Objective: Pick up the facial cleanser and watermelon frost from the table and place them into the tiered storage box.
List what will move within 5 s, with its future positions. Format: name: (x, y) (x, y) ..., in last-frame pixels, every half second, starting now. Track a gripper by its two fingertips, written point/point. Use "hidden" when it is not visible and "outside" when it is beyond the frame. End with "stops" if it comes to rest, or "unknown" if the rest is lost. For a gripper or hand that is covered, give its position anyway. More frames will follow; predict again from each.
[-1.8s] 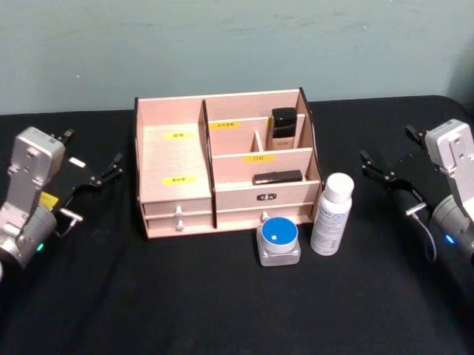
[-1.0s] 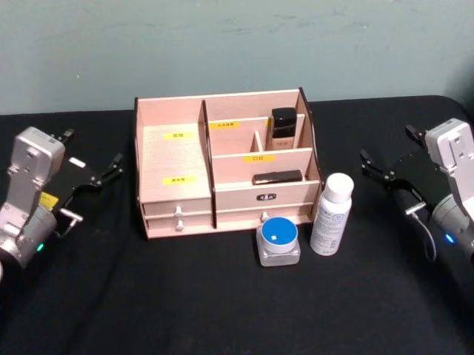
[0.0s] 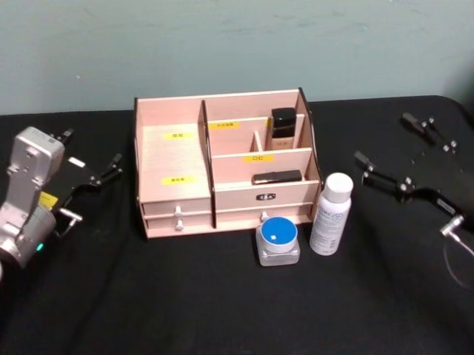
white cylindrical bottle: (332, 214) (332, 214) (332, 214) (332, 214) (332, 214) (332, 214) (334, 213) (335, 211) (335, 211) (320, 181) (300, 144)
robot's right gripper: (360, 158)/(404, 122) (357, 207)/(395, 172) (349, 234)/(383, 202) (336, 230)/(369, 198) (326, 220)/(359, 189) (318, 214)/(349, 185) (319, 211)/(345, 187) (322, 208)/(342, 190) (322, 208)/(342, 190) (309, 182)/(329, 163) (283, 141)/(303, 120)

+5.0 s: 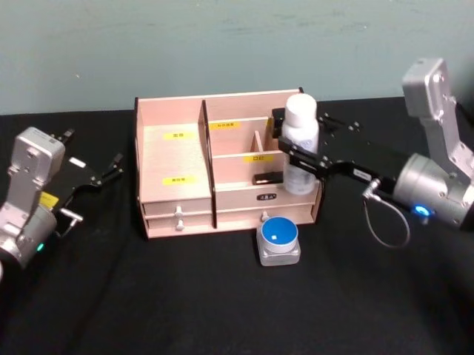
white cylindrical bottle: (300, 144) (271, 116) (251, 104) (242, 104) (238, 104) (235, 107) (235, 117) (236, 125) (237, 131) stops
robot's right gripper: (283, 141)/(303, 120) (249, 110)/(269, 89) (232, 100)/(252, 81) (226, 101)/(244, 82) (222, 100)/(240, 81) (219, 105)/(236, 86) (220, 115)/(237, 96) (222, 128)/(239, 110) (224, 132)/(240, 114) (221, 129)/(244, 105) (215, 121)/(244, 88)

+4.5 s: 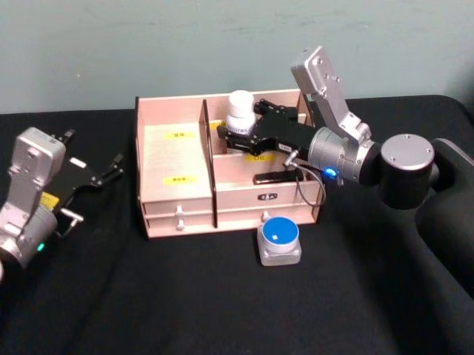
robot's right gripper: (221, 129)/(244, 105) (215, 121)/(244, 88) (227, 122)/(256, 86) (245, 168)/(274, 129) (267, 221)/(295, 181) (282, 248)/(310, 210) (284, 256)/(311, 219) (278, 258)/(305, 222) (271, 256)/(298, 220) (265, 256)/(290, 221) (267, 252)/(288, 223)

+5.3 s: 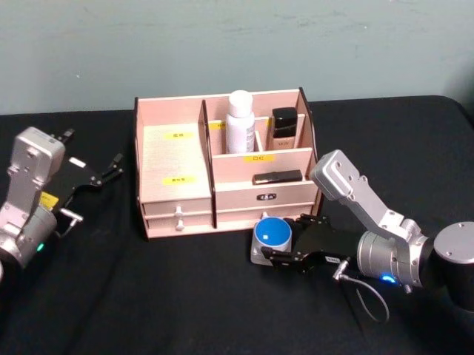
clear jar with blue lid: (271, 242) (271, 242) (269, 237) (254, 228) (224, 218) (209, 197) (194, 176) (181, 160) stops
robot's right gripper: (268, 250)/(287, 225) (268, 250)/(287, 225) (266, 244)/(285, 219) (258, 237)/(277, 210) (222, 229)/(239, 197) (192, 206)/(208, 174) (180, 175)/(198, 147) (178, 166)/(196, 140) (178, 166)/(196, 139) (174, 167)/(199, 131) (167, 165)/(192, 125)

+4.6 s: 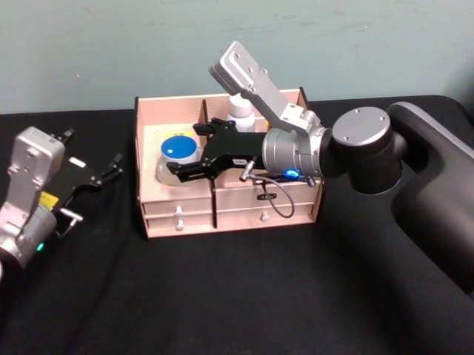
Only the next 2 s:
robot's right gripper: (173, 167)/(198, 130) (165, 163)/(190, 123) (169, 153)/(197, 110) (227, 127)/(262, 89) (301, 116)/(342, 85)

